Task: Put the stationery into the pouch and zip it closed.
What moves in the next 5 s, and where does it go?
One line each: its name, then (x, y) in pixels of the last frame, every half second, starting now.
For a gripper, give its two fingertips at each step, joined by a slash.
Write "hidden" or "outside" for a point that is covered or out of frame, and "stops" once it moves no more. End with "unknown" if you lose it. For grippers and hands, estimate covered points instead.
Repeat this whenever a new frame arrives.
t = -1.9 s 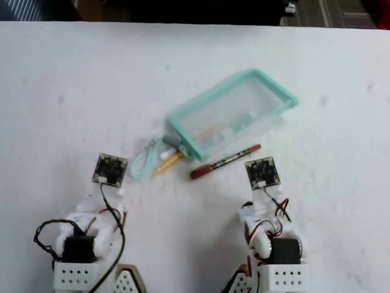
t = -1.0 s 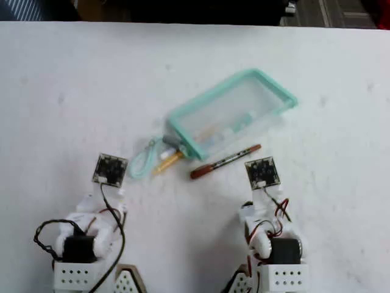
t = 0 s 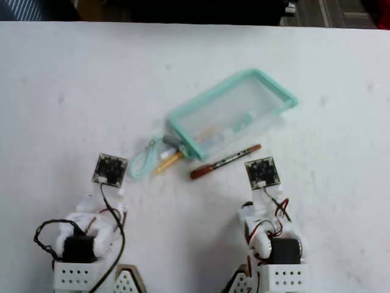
left gripper: (110, 199)/(115, 200) (109, 192)/(114, 192) (107, 179)/(111, 179) (99, 155)/(103, 155) (90, 131)/(94, 132) (105, 134)/(109, 135) (120, 137)/(124, 138) (116, 136)/(120, 136) (107, 135)/(111, 134) (97, 131)/(101, 129) (86, 127)/(90, 125)
right gripper: (253, 203)/(258, 202) (253, 203)/(258, 202) (253, 203)/(258, 202) (253, 203)/(258, 202) (253, 202)/(258, 201) (252, 198)/(257, 197) (251, 194)/(256, 193) (253, 192)/(257, 191) (254, 191)/(259, 189) (258, 163)/(263, 161) (204, 162)/(208, 159)

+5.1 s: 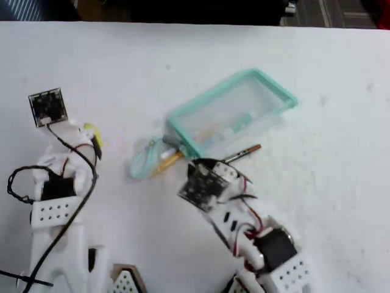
clear pouch with teal trim: (230, 114) (230, 114) (230, 114) (230, 113) (233, 110) (246, 108) (258, 106) (267, 121) (258, 143) (273, 134) (249, 149)
right gripper: (190, 164)/(194, 160) (163, 147)/(171, 137) (166, 147)/(175, 136) (166, 143)/(172, 136) (175, 130)/(180, 125) (197, 102)/(202, 97) (218, 74)/(224, 70) (255, 53)/(262, 49) (280, 50)/(289, 46) (284, 55)/(293, 50) (283, 56)/(292, 51)

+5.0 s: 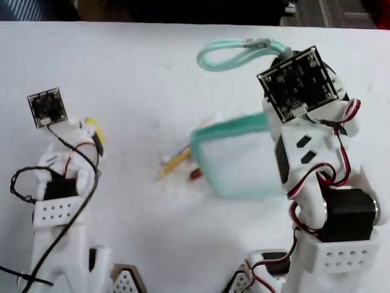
clear pouch with teal trim: (249, 149) (264, 132) (215, 148) (216, 140) (202, 158) (198, 160) (198, 156) (199, 151) (201, 156) (203, 164) (203, 169)
left gripper: (83, 120)/(88, 118) (83, 120)/(88, 118) (101, 128)/(105, 127) (116, 129)/(121, 128) (130, 123)/(135, 123) (137, 129)/(142, 130) (143, 138)/(148, 140) (148, 147)/(154, 150) (164, 163)/(177, 176) (183, 181)/(203, 207) (196, 161)/(214, 193)
right gripper: (283, 56)/(292, 51) (284, 56)/(292, 51) (234, 63)/(243, 58) (235, 54)/(245, 50) (214, 67)/(225, 62) (211, 78)/(222, 73) (214, 87)/(225, 83) (218, 97)/(227, 92) (221, 112)/(231, 107) (225, 128)/(235, 123) (198, 140)/(206, 135)

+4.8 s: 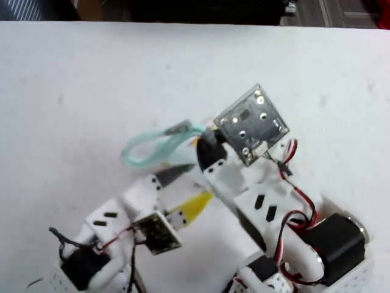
clear pouch with teal trim: (201, 167) (206, 172) (223, 179) (223, 179) (213, 169) (209, 164) (208, 166) (207, 168) (207, 168) (209, 166) (210, 165)
left gripper: (196, 165)/(213, 192) (196, 156)/(214, 194) (196, 158)/(214, 192) (197, 161)/(214, 189) (198, 158)/(210, 180) (196, 159)/(206, 176) (194, 164)/(204, 179) (192, 170)/(201, 181) (193, 173)/(201, 182) (196, 174)/(201, 183) (197, 175)/(202, 183)
right gripper: (203, 134)/(212, 129) (190, 148)/(197, 143) (175, 156)/(183, 150) (166, 162)/(174, 157) (175, 136)/(184, 129) (188, 116)/(198, 110) (198, 115)/(207, 109) (208, 114)/(216, 108) (226, 107)/(234, 102) (245, 100)/(254, 95) (254, 98)/(263, 93)

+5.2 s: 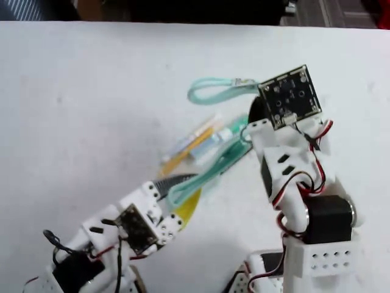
clear pouch with teal trim: (210, 165) (209, 168) (202, 169) (201, 168) stops
red marker: (227, 165) (227, 165) (227, 165) (227, 165) (227, 165) (227, 165) (227, 165) (227, 165) (227, 165) (231, 164) (238, 162)
left gripper: (197, 175)/(202, 184) (197, 175)/(202, 184) (185, 167)/(193, 176) (183, 167)/(192, 176) stops
right gripper: (256, 98)/(264, 93) (268, 106)/(318, 94) (314, 111)/(355, 110) (300, 120)/(335, 121) (286, 130)/(316, 132) (262, 139)/(289, 140) (248, 138)/(270, 145) (248, 139)/(265, 148) (250, 142)/(260, 149) (256, 143)/(262, 149) (263, 144)/(268, 150)

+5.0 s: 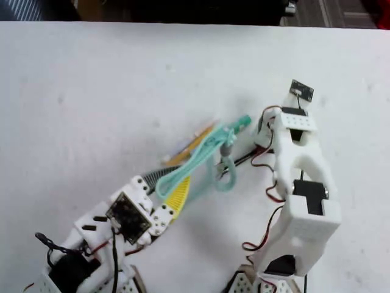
clear pouch with teal trim: (199, 167) (200, 166) (200, 167) (201, 167) (201, 167) (200, 166) (199, 166) (198, 166) (196, 166) (193, 168) (190, 170)
red marker: (238, 162) (259, 159) (286, 110) (270, 95) (223, 140) (200, 143) (190, 143) (184, 147) hidden hidden hidden
left gripper: (182, 167)/(190, 175) (180, 166)/(196, 175) (179, 166)/(199, 177) (179, 166)/(199, 178) (177, 167)/(202, 181) (176, 167)/(201, 181) (176, 167)/(201, 181) (175, 167)/(201, 181) (175, 167)/(197, 178) (175, 167)/(191, 174) (175, 167)/(188, 170)
right gripper: (263, 144)/(268, 150) (280, 134)/(286, 138) (306, 79)/(314, 82) (299, 61)/(312, 61) (243, 114)/(255, 108) (202, 115)/(212, 108) (183, 116)/(193, 109) (173, 124)/(182, 116) (176, 123)/(195, 112) (192, 113)/(228, 97) (233, 89)/(276, 73)

